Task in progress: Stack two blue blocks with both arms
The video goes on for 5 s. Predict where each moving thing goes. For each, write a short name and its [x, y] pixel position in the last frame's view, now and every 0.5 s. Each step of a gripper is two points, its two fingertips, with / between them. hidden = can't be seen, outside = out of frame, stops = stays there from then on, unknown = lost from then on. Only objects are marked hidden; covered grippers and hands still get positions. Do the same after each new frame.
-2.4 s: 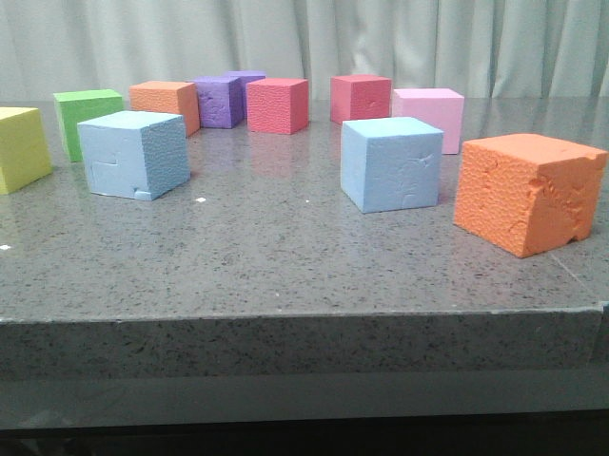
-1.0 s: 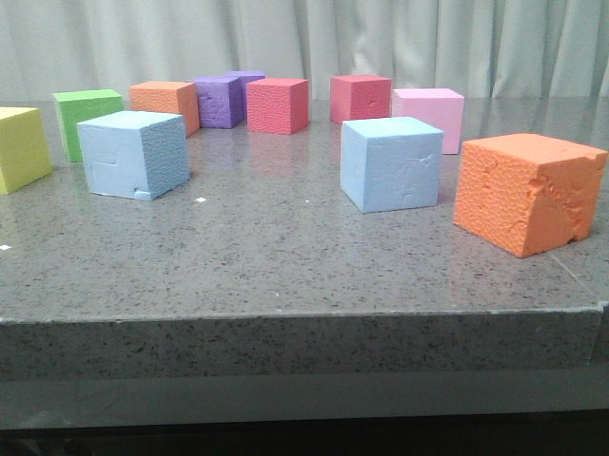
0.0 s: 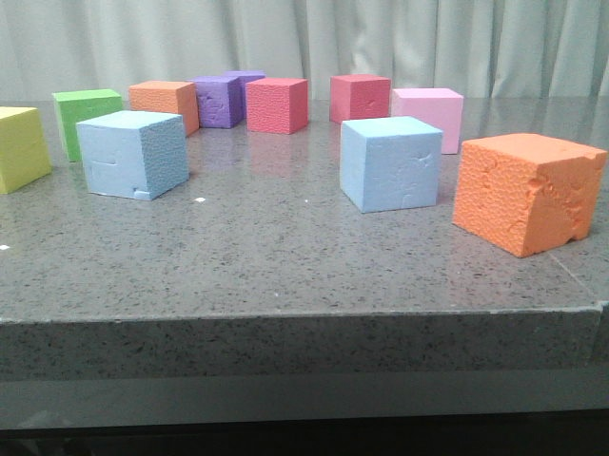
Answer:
light blue foam block: [391, 163] [391, 163] [391, 163] [391, 163] [391, 163] [391, 163] [388, 164] [362, 168] [313, 175] [266, 182] [264, 183]
robot's right gripper: outside outside outside outside outside [325, 25]/[402, 47] [326, 115]/[399, 127] [295, 104]/[356, 122] [199, 93]/[270, 119] [203, 124]/[277, 146] [169, 26]/[260, 64]

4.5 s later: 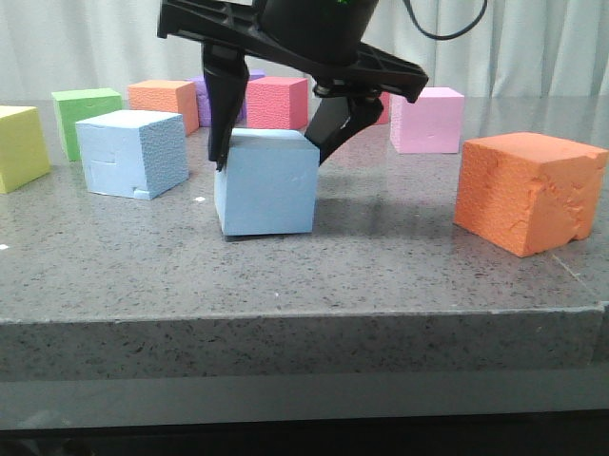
light blue foam block: [134, 154] [134, 154] [134, 154] [134, 154] [134, 154] [134, 154] [134, 154] [134, 154] [129, 144] [172, 80] [215, 17]
robot's left gripper: outside outside outside outside outside outside outside [105, 81]/[171, 84] [120, 81]/[162, 83] outside outside
robot's right gripper: [204, 124]/[276, 145] [167, 25]/[260, 65] [306, 26]/[308, 27] outside outside outside stops

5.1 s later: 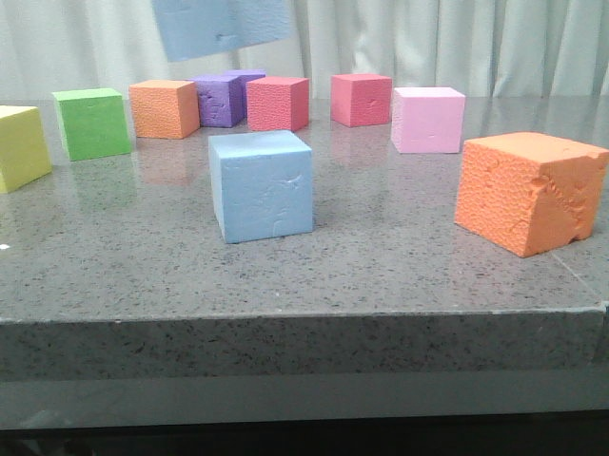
light blue foam block: [221, 9] [234, 46] [247, 84] [248, 94] [247, 97] stops
robot's left gripper: outside outside [240, 7]/[282, 1] [232, 12]/[291, 3] outside outside outside outside outside outside outside

